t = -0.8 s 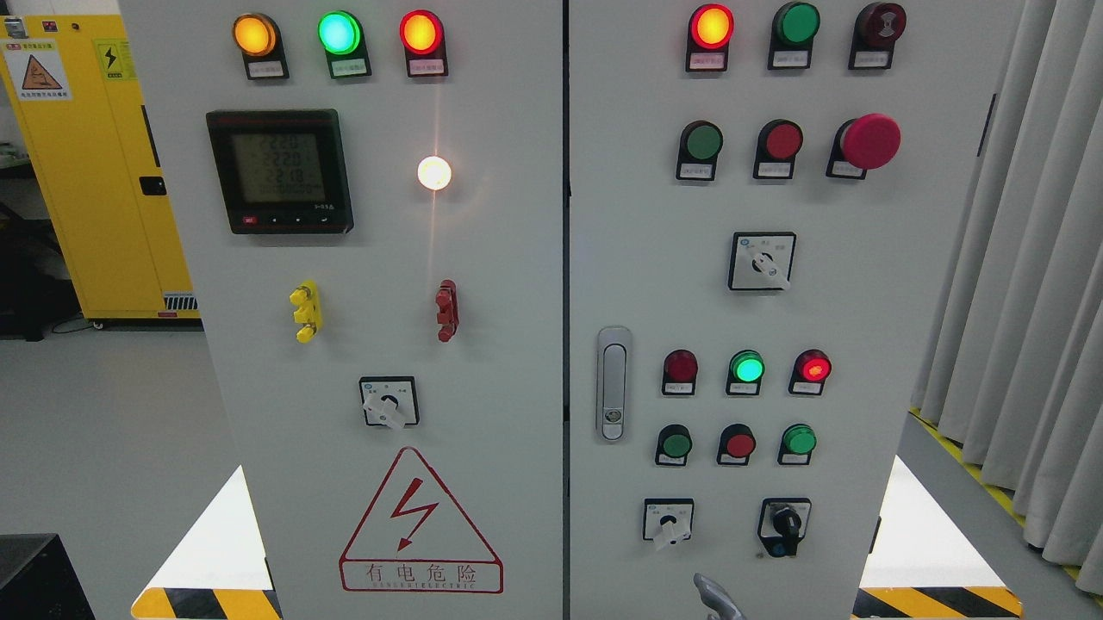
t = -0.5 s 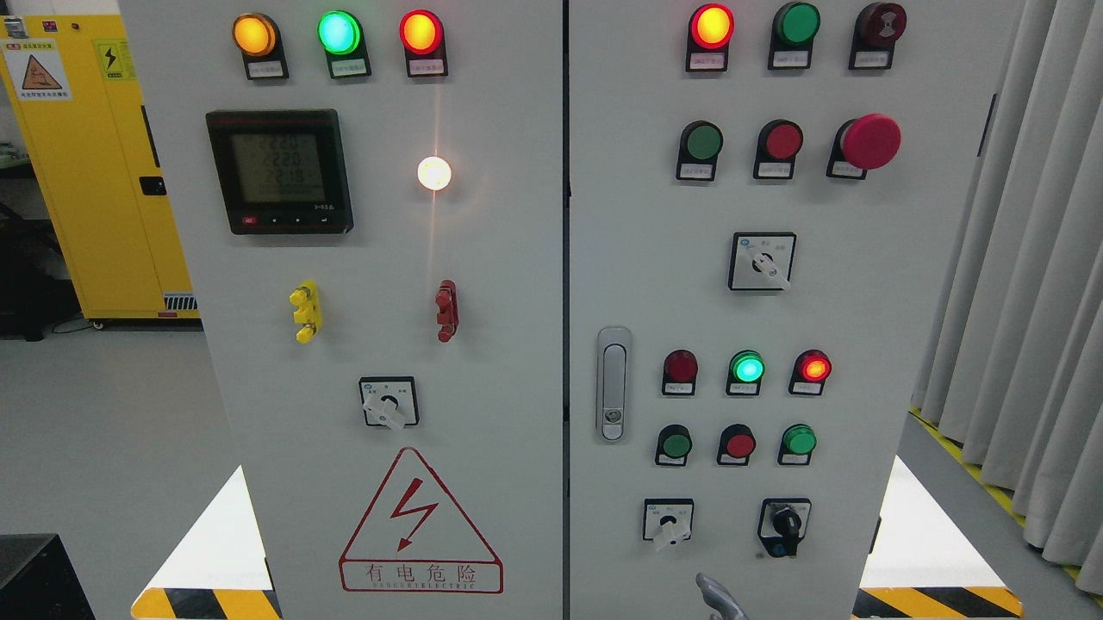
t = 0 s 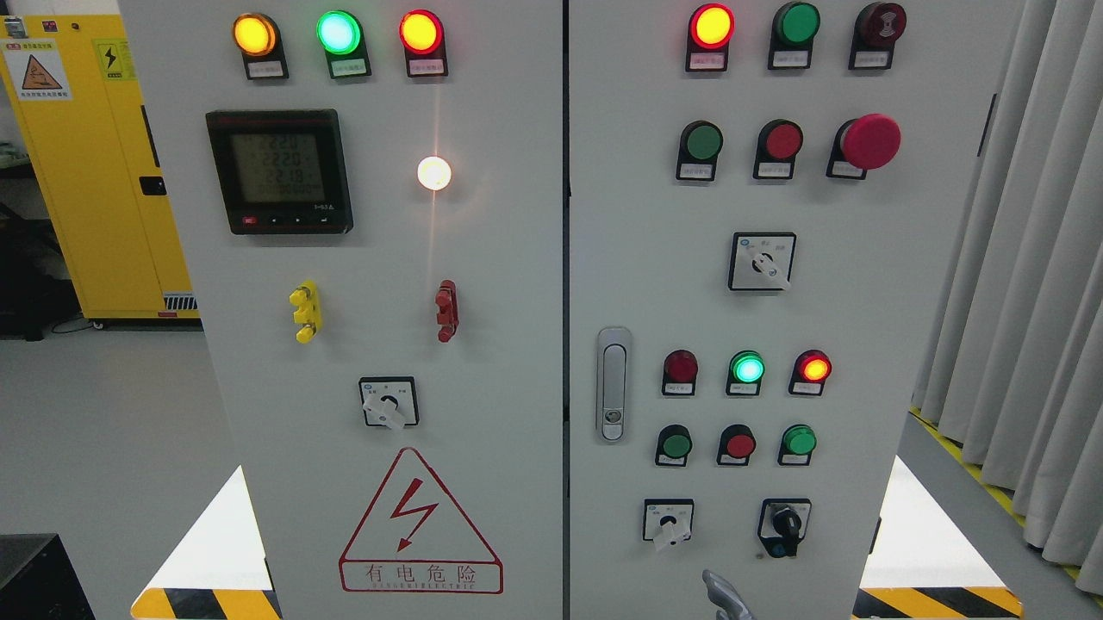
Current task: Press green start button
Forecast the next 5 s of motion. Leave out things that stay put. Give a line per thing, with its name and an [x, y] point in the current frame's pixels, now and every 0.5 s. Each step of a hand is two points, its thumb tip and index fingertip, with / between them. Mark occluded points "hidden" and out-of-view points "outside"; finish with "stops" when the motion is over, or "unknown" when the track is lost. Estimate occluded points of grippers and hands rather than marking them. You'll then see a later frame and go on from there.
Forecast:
grey robot hand: [686, 618]/[705, 572] [669, 618]/[695, 548] [646, 617]/[669, 501] [648, 581]/[664, 471] [649, 560]/[661, 457] [655, 548]/[667, 449] [659, 544]/[672, 448] [662, 542]/[676, 448] [664, 541]/[679, 445] [664, 541]/[681, 441] [667, 567]/[699, 457]

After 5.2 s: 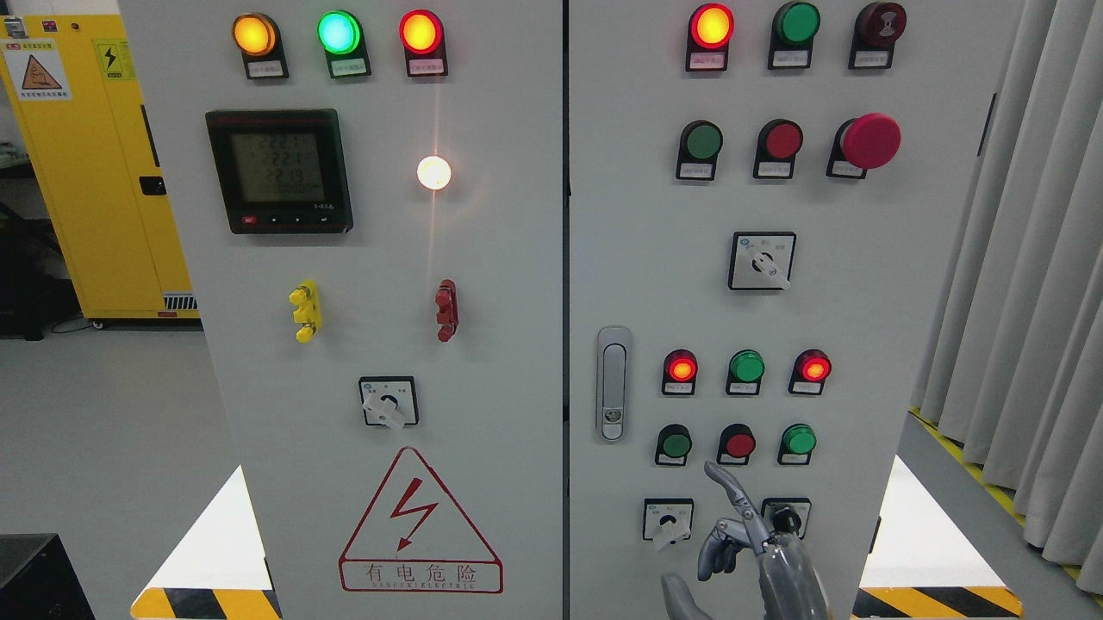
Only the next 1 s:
grey robot hand: [669, 577]/[707, 463] [686, 618]/[727, 506] [710, 618]/[712, 506]

